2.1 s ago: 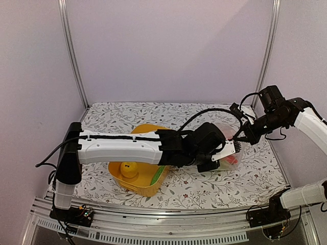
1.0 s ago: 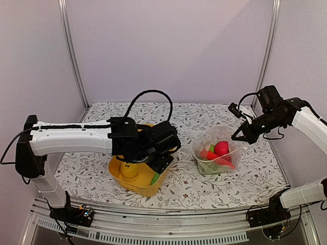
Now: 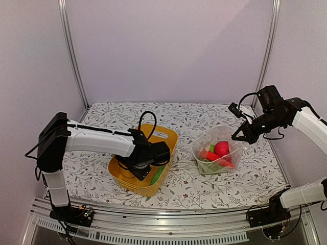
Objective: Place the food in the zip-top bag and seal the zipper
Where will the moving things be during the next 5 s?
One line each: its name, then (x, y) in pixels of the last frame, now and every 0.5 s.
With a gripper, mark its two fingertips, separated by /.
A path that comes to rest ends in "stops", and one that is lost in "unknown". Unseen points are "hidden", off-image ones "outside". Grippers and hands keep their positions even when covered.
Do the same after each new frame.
yellow lemon: (128, 170) (130, 173) (130, 176) (133, 172) (136, 169) (138, 166) hidden (219, 135) (223, 147) (215, 157) (218, 157)
robot's left gripper: (123, 158)/(138, 172) (127, 161)/(141, 172) (133, 160)/(148, 172) (124, 166)/(139, 178) (130, 167)/(141, 176) (144, 144)/(156, 152) (175, 120)/(188, 129) (211, 126)/(223, 136) (221, 137)/(231, 148) (219, 125)/(234, 141) (223, 148)/(229, 165)

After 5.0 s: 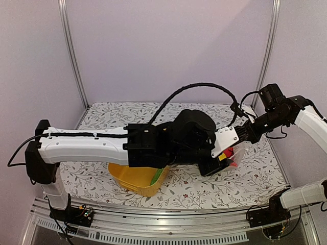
clear zip-top bag: (221, 151) (223, 152) (223, 152) (224, 152) (214, 162) (213, 163) (214, 163) (216, 156) (213, 150) (212, 152) (212, 154)
yellow lemon: (218, 157) (219, 159) (218, 162) (219, 152) (212, 155) (211, 157) (210, 156) (209, 150) (206, 144) (208, 144) hidden
red apple: (226, 151) (224, 148) (225, 149) (227, 156) (218, 162) (218, 164) (218, 163) (220, 156) (218, 152) (219, 154) (220, 155)
orange carrot: (221, 160) hidden (223, 160) (225, 162) (216, 168) (215, 170) (215, 169) (217, 162) (215, 160) stops
green pear: hidden hidden hidden (223, 173) (213, 182) (211, 184) (211, 184) (218, 175) (214, 172) stops
green grapes: hidden hidden hidden (209, 171) (199, 177) (198, 180) (198, 180) (204, 175) (200, 170) stops
dark red fruit: hidden hidden hidden (239, 170) (226, 180) (225, 182) (225, 182) (230, 169) stops
robot's left gripper: (224, 145)/(231, 162) (208, 165)/(211, 179) (206, 163)/(206, 163) (209, 148)/(209, 148) (201, 152)/(201, 152) (198, 156)/(198, 156) (200, 154)/(200, 154) (198, 151)/(198, 151) (188, 138)/(198, 150) (215, 130)/(223, 145) (223, 137)/(227, 144)
robot's right gripper: (235, 138)/(235, 137) (235, 139)/(235, 139) (235, 141)/(235, 141) (233, 136)/(233, 136) (237, 142)/(238, 138) (244, 155)/(246, 147) (242, 155)/(244, 148) (241, 139)/(241, 138) (235, 135)/(235, 134) (238, 137)/(238, 135) (238, 137)/(238, 135)

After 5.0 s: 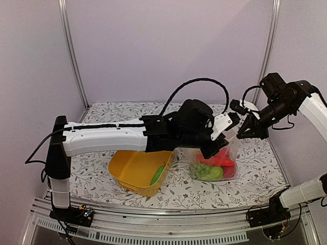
clear zip-top bag: (212, 154) (212, 154) (210, 152) (209, 151) (207, 148) (207, 148) (207, 148) (207, 149) (211, 154) (217, 164) (216, 163)
yellow lemon: hidden hidden hidden hidden (198, 144) (198, 144) (198, 144) (200, 144) (205, 147) (210, 159) (209, 156)
red apple: (220, 155) (220, 154) (218, 150) (216, 149) (214, 148) (214, 148) (214, 147) (216, 148) (221, 153) (229, 161) (228, 157)
orange carrot: (215, 161) (215, 160) (213, 156) (211, 155) (210, 154) (209, 154) (209, 154) (209, 155) (212, 159) (222, 170) (222, 168)
green pear: (215, 173) (214, 172) (214, 168) (213, 168) (212, 166) (212, 166) (212, 166) (212, 167) (216, 172) (229, 181) (228, 178)
green grapes: (200, 170) (200, 169) (199, 167) (197, 167) (197, 166) (197, 166) (197, 166) (198, 167) (202, 170) (213, 184) (213, 181)
dark red fruit: (228, 170) (228, 169) (227, 163) (226, 162) (225, 160) (225, 160) (225, 160) (227, 161) (232, 167) (244, 172) (243, 168)
robot's left gripper: (224, 139)/(226, 143) (223, 139)/(223, 139) (221, 135)/(221, 135) (218, 133)/(218, 133) (214, 129)/(214, 129) (214, 129)/(214, 129) (214, 129)/(214, 129) (207, 127)/(211, 130) (208, 116)/(218, 129) (229, 128)/(234, 140) (236, 134)/(238, 139)
robot's right gripper: (238, 137)/(238, 135) (238, 137)/(238, 129) (236, 137)/(237, 128) (231, 130)/(231, 123) (227, 130)/(228, 122) (222, 129)/(223, 122) (221, 127)/(221, 125) (224, 126)/(224, 126) (228, 136)/(228, 136) (235, 139)/(235, 139) (236, 141)/(236, 141)

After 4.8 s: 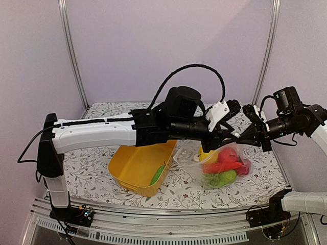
clear zip-top bag: (216, 162) (217, 164) (218, 165) (217, 165) (217, 165) (217, 165) (216, 162) (215, 159) (214, 156) (214, 154) (219, 144)
yellow lemon: (208, 155) (210, 157) (211, 159) (211, 159) (210, 159) (210, 159) (208, 158) (204, 157) (202, 156) (202, 155) (204, 146)
red apple: (228, 156) (230, 159) (230, 161) (230, 160) (229, 160) (229, 160) (227, 157) (223, 152) (220, 149) (220, 147) (224, 141)
orange carrot: (221, 167) (223, 170) (224, 171) (224, 171) (224, 171) (224, 170) (223, 167) (219, 163) (218, 159) (218, 156) (221, 147)
green pear: (227, 177) (229, 180) (230, 181) (230, 181) (230, 181) (230, 180) (230, 177) (226, 173) (224, 168) (224, 165) (227, 158)
green grapes: (213, 180) (215, 183) (216, 184) (215, 184) (215, 184) (216, 184) (215, 181) (211, 177) (210, 174) (211, 172) (212, 162)
dark red fruit: (242, 167) (244, 170) (245, 171) (245, 171) (244, 171) (244, 170) (243, 166) (237, 161) (234, 157) (233, 154) (238, 149)
robot's left gripper: (234, 133)/(236, 140) (237, 137)/(237, 138) (236, 138)/(236, 139) (235, 139)/(235, 140) (234, 138)/(234, 139) (233, 138)/(234, 139) (228, 136)/(229, 137) (207, 145)/(207, 146) (191, 153)/(191, 154) (190, 153)/(191, 154) (189, 150)/(190, 151)
robot's right gripper: (236, 141)/(236, 141) (237, 142)/(237, 142) (237, 142)/(236, 138) (235, 143)/(234, 137) (234, 141)/(234, 141) (234, 141)/(234, 141) (236, 135)/(236, 135) (237, 128)/(237, 128) (237, 124)/(237, 124) (237, 122)/(237, 122) (236, 121)/(236, 121)

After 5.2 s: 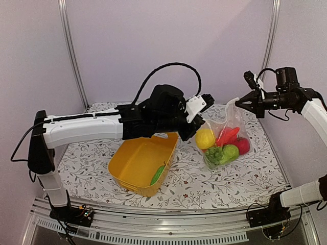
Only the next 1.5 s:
clear zip-top bag: (223, 137) (202, 132) (204, 150) (204, 150)
yellow lemon: (205, 138) hidden hidden (193, 161)
red apple: (227, 136) (205, 124) (218, 152) (218, 152)
orange carrot: (223, 140) hidden (201, 150) (201, 150)
green pear: (229, 153) hidden (193, 135) (193, 135)
green grapes: (214, 155) hidden (185, 140) (185, 140)
dark red fruit: (241, 146) hidden (208, 134) (208, 134)
robot's left gripper: (202, 121)/(202, 121) (198, 135)/(198, 136) (201, 158)/(204, 172) (150, 100)/(171, 115)
robot's right gripper: (236, 104)/(236, 104) (237, 127)/(238, 125) (244, 143)/(246, 133) (251, 107)/(264, 99)

